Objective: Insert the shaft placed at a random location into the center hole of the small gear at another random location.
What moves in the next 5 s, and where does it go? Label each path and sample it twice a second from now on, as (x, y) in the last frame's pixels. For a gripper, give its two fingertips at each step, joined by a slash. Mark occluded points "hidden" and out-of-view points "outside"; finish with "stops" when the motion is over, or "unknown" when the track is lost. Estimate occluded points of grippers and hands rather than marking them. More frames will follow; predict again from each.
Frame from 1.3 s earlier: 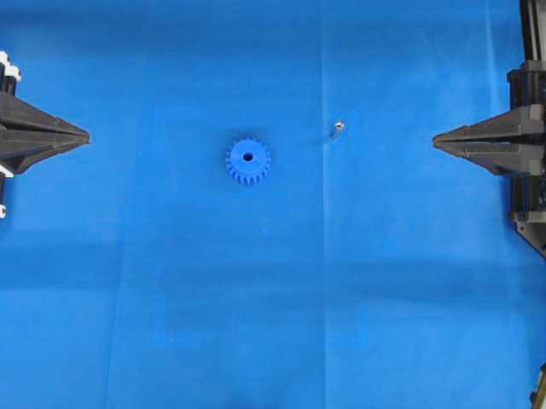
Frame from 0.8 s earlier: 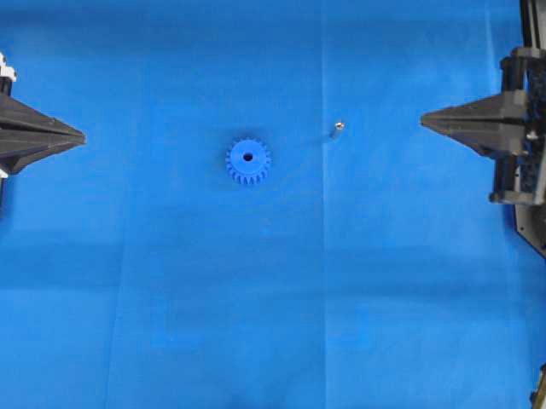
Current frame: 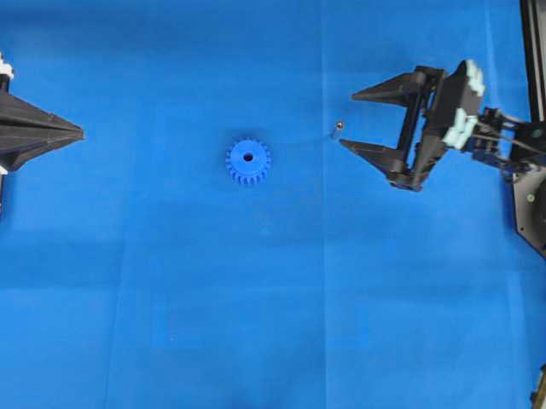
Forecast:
small metal shaft: (338, 130) (338, 130) (338, 130) (342, 126) (344, 121) (315, 126) (265, 138) (244, 143) (244, 144) (244, 146) (247, 140)
robot's right gripper: (342, 137)/(360, 89) (326, 141)/(344, 100) (335, 122)/(336, 119) (338, 117)/(340, 113) (346, 111)/(347, 107) (307, 117)/(308, 113) (244, 128)/(245, 124) (234, 134)/(235, 129) (234, 142)/(235, 138) (234, 137)/(235, 133) (239, 130)/(240, 126)

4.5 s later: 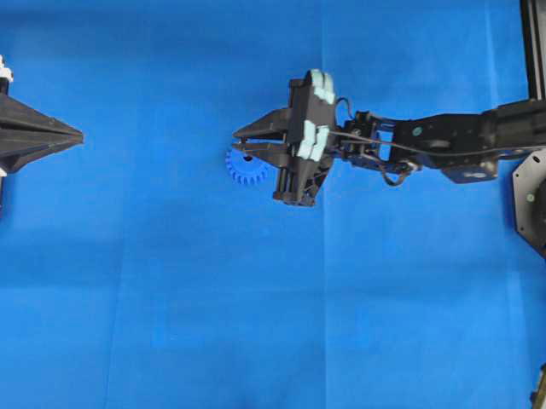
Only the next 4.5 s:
small metal shaft: (244, 146) (247, 140) (247, 149) (247, 153) (247, 155) stops
robot's left gripper: (82, 131)/(82, 136) (82, 131)/(82, 136) (82, 131)/(82, 136) (83, 131)/(82, 136) (83, 132)/(83, 137) (84, 132)/(84, 138) (85, 133)/(85, 138) (79, 132)/(78, 137) (68, 130)/(67, 135) unknown
robot's right gripper: (234, 137)/(235, 132) (239, 131)/(240, 126) (237, 142)/(239, 138) (239, 147)/(240, 143) (240, 150)/(241, 146) (240, 151)/(242, 147) (232, 171)/(244, 130) (232, 166)/(245, 116) (257, 168)/(268, 115) unknown

